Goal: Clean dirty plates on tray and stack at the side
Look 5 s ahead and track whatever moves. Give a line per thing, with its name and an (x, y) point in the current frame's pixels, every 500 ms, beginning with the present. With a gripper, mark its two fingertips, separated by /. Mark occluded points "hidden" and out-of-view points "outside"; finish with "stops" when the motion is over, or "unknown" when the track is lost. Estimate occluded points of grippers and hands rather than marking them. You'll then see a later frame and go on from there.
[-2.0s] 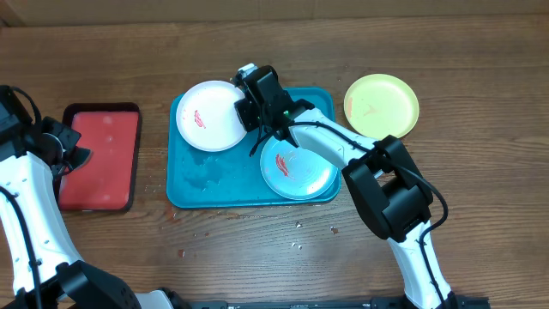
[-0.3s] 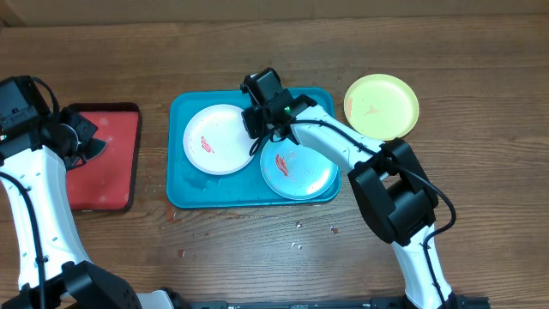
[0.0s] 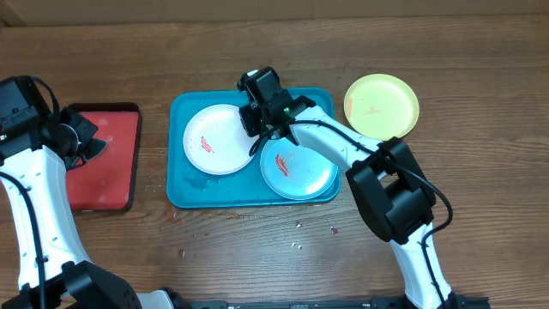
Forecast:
white plate: (220, 139) (218, 139) (216, 135) (215, 132) (214, 133) (214, 133) (216, 131) (216, 118) (220, 87) (374, 72) (383, 102)
green and pink sponge: (92, 149) (107, 143) (162, 136) (219, 132) (205, 133) (193, 138) (143, 139) (77, 144) (68, 152) (69, 151) (74, 147)
robot's left gripper: (79, 138)/(79, 138) (87, 136)/(88, 136) (166, 123)/(167, 123) (220, 122)/(220, 122) (186, 135)/(187, 135) (223, 126)/(223, 126) (153, 118)/(153, 118) (52, 151)/(52, 150) (54, 149)/(55, 149) (56, 148)/(56, 148) (62, 143)/(62, 143)
robot's right gripper: (245, 118)/(256, 114) (252, 122)/(254, 122) (253, 125)/(253, 125) (253, 126)/(253, 126) (255, 127)/(255, 127) (255, 127)/(255, 127) (256, 125)/(256, 125) (224, 89)/(224, 89) (232, 87)/(232, 86) (433, 69)/(433, 69) (404, 99)/(423, 106)

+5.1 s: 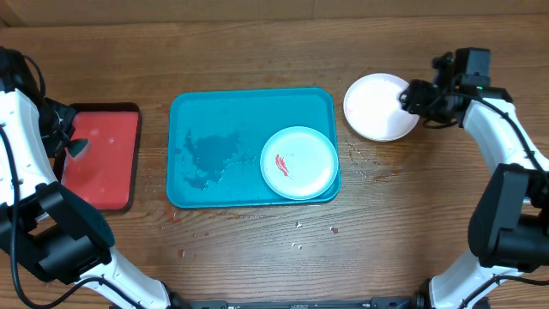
light blue plate: (298, 163) (298, 163) (298, 163) (298, 163) (295, 163) (278, 164) (274, 164) (268, 156) (251, 145) stops
green and pink sponge: (75, 147) (75, 147) (78, 145) (79, 144) (81, 141) (101, 131) (124, 124) (153, 118) (219, 128) (244, 139) (253, 147)
robot's left gripper: (62, 143)/(62, 143) (62, 143)/(62, 143) (65, 141)/(65, 141) (66, 140)/(66, 140) (69, 138)/(69, 138) (90, 123)/(90, 123) (118, 113)/(119, 113) (150, 108)/(151, 108) (217, 117)/(218, 116) (246, 126)/(246, 126) (250, 135)/(250, 135)
robot's right gripper: (393, 97)/(414, 103) (308, 131)/(329, 115) (311, 136)/(331, 120) (314, 152)/(331, 138) (320, 152)/(329, 146) (308, 149)/(312, 147) (308, 156)/(321, 153) (303, 148)/(303, 148) (289, 142)/(289, 142) stops

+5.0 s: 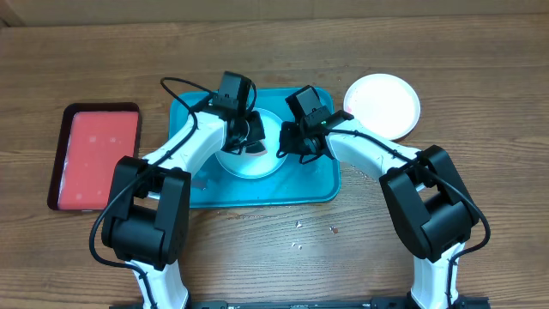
light blue plate: (251, 142) (251, 144) (250, 144) (250, 145) (249, 144) (250, 145) (250, 145) (250, 146) (247, 109) (242, 92) (237, 89)
green and pink sponge: (253, 147) (251, 145) (255, 139) (253, 141) (223, 140) (153, 114) (100, 163) (97, 173) (93, 169) stops
robot's left gripper: (250, 135)/(250, 135) (228, 138)/(228, 137) (246, 119)/(246, 119) (249, 131)/(250, 131) (215, 129)/(215, 129) (139, 107)/(139, 107) (87, 158)/(89, 156) (85, 162)/(95, 149) (51, 140)/(77, 102) stops
robot's right gripper: (289, 143)/(289, 143) (289, 144)/(289, 144) (289, 144)/(289, 144) (289, 145)/(289, 145) (288, 145)/(288, 145) (289, 145)/(289, 145) (289, 144)/(289, 144) (289, 144)/(289, 144) (299, 103)/(299, 103) (256, 72)/(256, 72) (254, 68)/(254, 68)

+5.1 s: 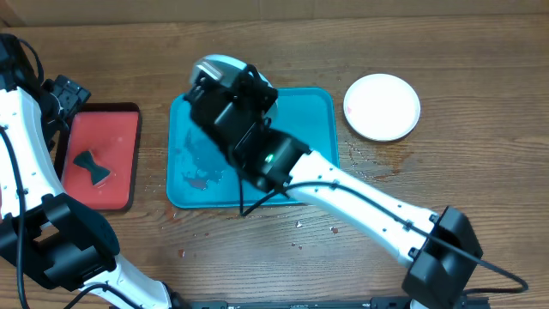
light blue plate: (237, 88) (304, 63) (373, 76) (392, 94) (381, 106) stops
robot's right gripper: (257, 71)/(257, 71) (301, 68)/(301, 68) (421, 86)/(421, 86) (421, 98)/(439, 109) (411, 103)/(440, 119) (393, 147)/(436, 161) (393, 152)/(435, 166) (392, 148)/(432, 157) (394, 172)/(433, 169) (397, 172)/(438, 168) (406, 171)/(447, 174)

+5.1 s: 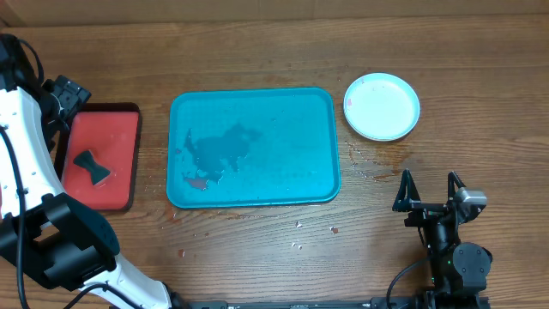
robot's left gripper: (52, 140)/(78, 103) (52, 140)/(78, 103) (52, 140)/(78, 103) (60, 154)/(91, 119) (106, 136)/(154, 118) (121, 161)/(170, 150) (140, 171)/(185, 165) (149, 181)/(194, 179) (147, 184)/(192, 181) (145, 183)/(193, 182) (140, 185)/(187, 181)

